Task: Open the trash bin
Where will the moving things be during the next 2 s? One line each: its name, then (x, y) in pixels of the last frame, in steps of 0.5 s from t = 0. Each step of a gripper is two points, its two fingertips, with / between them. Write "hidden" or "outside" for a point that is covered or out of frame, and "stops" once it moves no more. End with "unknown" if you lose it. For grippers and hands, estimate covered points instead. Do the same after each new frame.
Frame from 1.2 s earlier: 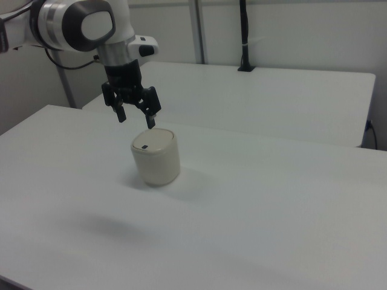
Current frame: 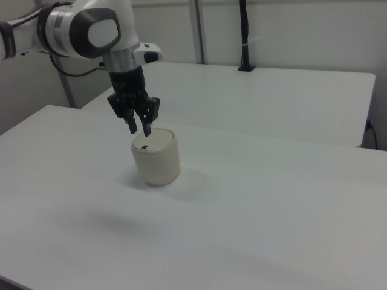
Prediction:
cream trash bin lid: (153, 140) (153, 140) (155, 135) (158, 126) (160, 119)
gripper: (150, 134)/(136, 132) (149, 128)/(148, 128) (148, 142)/(148, 142) (150, 135)/(149, 135) (150, 125)/(135, 123)

